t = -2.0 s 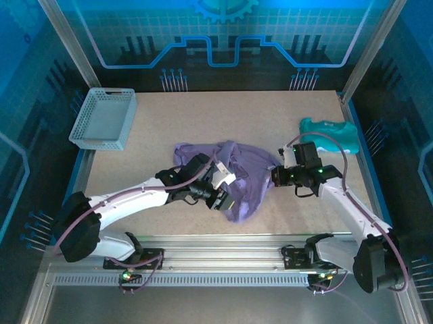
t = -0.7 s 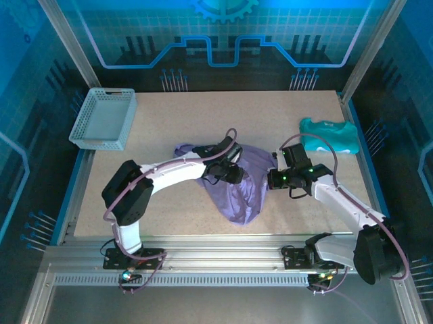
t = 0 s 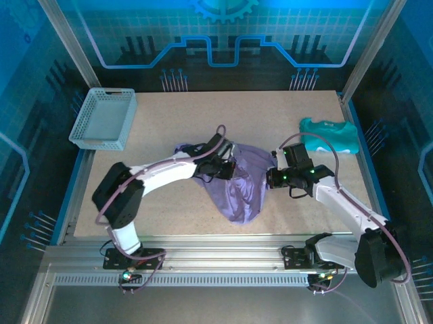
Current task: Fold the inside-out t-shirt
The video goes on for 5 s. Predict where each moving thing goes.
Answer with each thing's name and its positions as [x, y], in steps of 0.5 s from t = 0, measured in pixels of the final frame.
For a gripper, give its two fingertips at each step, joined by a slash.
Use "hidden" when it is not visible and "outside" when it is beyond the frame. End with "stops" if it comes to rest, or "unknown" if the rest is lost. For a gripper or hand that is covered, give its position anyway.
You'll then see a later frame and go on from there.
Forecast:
purple t-shirt: [231, 174] [227, 171] [231, 164] [238, 155] [241, 153] [238, 158] [235, 161] [233, 163] [230, 165] [229, 160] [233, 150]
robot's left gripper: [230, 173]/[230, 173] [223, 148]/[223, 148] [218, 144]/[218, 144] [212, 140]/[213, 140] [217, 118]/[217, 118] [189, 144]/[189, 144] [179, 171]/[193, 170] [203, 166]/[209, 167] [200, 164]/[200, 164] [194, 157]/[194, 157] [196, 113]/[196, 113]
robot's right gripper: [268, 177]/[269, 177] [259, 179]/[268, 175] [255, 179]/[267, 174] [268, 177]/[269, 177] [315, 98]/[315, 98] [239, 115]/[239, 115] [211, 134]/[211, 134] [225, 141]/[234, 139] [223, 175]/[230, 173] [234, 157]/[234, 157] [257, 130]/[257, 130]

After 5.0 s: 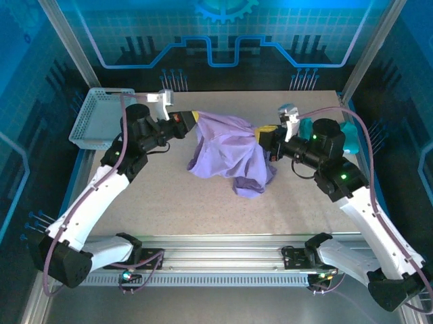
purple t-shirt: [233, 150] [230, 157] [227, 163] [224, 170] [225, 172] stops
robot's left gripper: [196, 113]/[196, 113] [192, 134]/[192, 134] [192, 137]/[192, 137] [181, 144]/[181, 144] [194, 160]/[207, 163] [216, 161]/[216, 161] [214, 148]/[214, 148] [214, 151]/[214, 151] [214, 152]/[214, 152] [188, 151]/[198, 151] [196, 166]/[206, 164]
robot's right gripper: [256, 131]/[257, 130] [246, 187]/[252, 185] [222, 165]/[232, 163] [230, 157]/[230, 157] [228, 158]/[228, 158] [230, 157]/[230, 157] [243, 157]/[243, 157] [236, 167]/[243, 160] [227, 164]/[234, 153] [219, 156]/[219, 156] [215, 156]/[215, 156]

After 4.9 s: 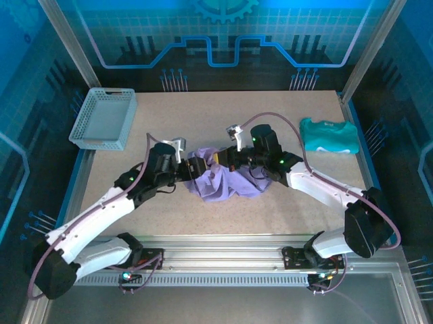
robot's left gripper: [192, 166]/[204, 164] [203, 156]/[212, 155] [204, 158]/[208, 158] [204, 153]/[205, 153] [205, 156]/[207, 155] [188, 168]/[198, 165] [200, 171]/[209, 172] [198, 168]/[208, 168] [201, 170]/[210, 170] [204, 170]/[206, 170] [199, 164]/[199, 164]
robot's right gripper: [215, 156]/[215, 156] [220, 157]/[220, 157] [220, 159]/[220, 159] [225, 157]/[225, 157] [219, 160]/[219, 160] [215, 160]/[215, 160] [215, 159]/[215, 159] [216, 159]/[216, 159] [216, 158]/[216, 158] stops

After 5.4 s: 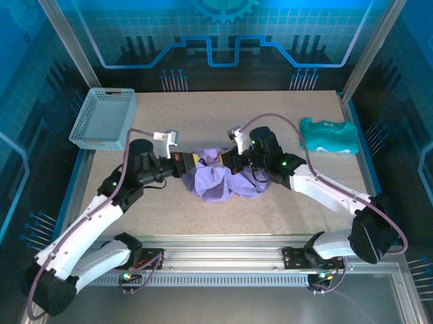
robot's left gripper: [197, 157]/[197, 157] [183, 158]/[183, 158] [182, 165]/[184, 165] [186, 167]/[192, 166] [197, 154]/[197, 154] [200, 148]/[200, 148] [201, 150]/[201, 150] [181, 152]/[181, 152] [172, 158]/[183, 158] [194, 168]/[203, 168] [198, 159]/[204, 159]
robot's right gripper: [221, 156]/[221, 156] [217, 157]/[217, 157] [213, 157]/[213, 157] [213, 156]/[213, 156] [223, 152]/[225, 151] [232, 159]/[239, 153] [216, 168]/[231, 162] [219, 155]/[219, 155] [216, 153]/[216, 153] stops

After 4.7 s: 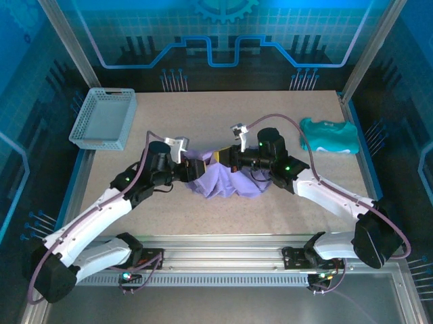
robot's left gripper: [196, 165]/[205, 165] [202, 156]/[203, 156] [209, 157]/[209, 157] [214, 151]/[214, 151] [216, 150]/[216, 150] [196, 146]/[196, 146] [199, 152]/[205, 152] [206, 151]/[212, 150] [212, 150]/[212, 150] stops
robot's right gripper: [215, 154]/[215, 154] [216, 154]/[216, 154] [226, 151]/[227, 150] [237, 158]/[245, 151] [218, 170]/[227, 164] [214, 163]/[214, 163] [216, 157]/[216, 157] [216, 158]/[216, 157] [226, 153]/[227, 152] [236, 162]/[244, 157] [204, 180]/[215, 173]

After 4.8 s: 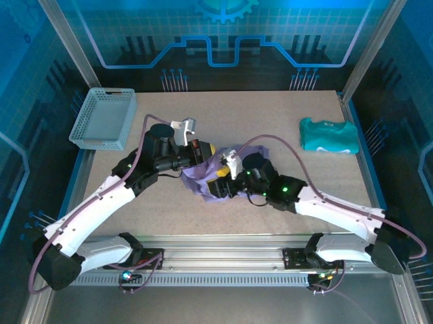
robot's left gripper: [214, 149]/[214, 149] [214, 149]/[214, 149] [199, 142]/[200, 141] [198, 146]/[203, 145] [190, 162]/[198, 162] [182, 161]/[193, 158] [198, 150]/[204, 148] [208, 137]/[208, 137] [215, 144]/[215, 145] [210, 141]/[210, 141] [195, 136]/[196, 136]
robot's right gripper: [208, 182]/[218, 173] [209, 167]/[216, 165] [216, 158]/[216, 158] [213, 162]/[213, 162] [215, 159]/[215, 159] [216, 159]/[216, 159] [217, 164]/[217, 164] [220, 175]/[221, 173] [220, 178]/[228, 165] [205, 187]/[216, 178] [220, 166]/[220, 166]

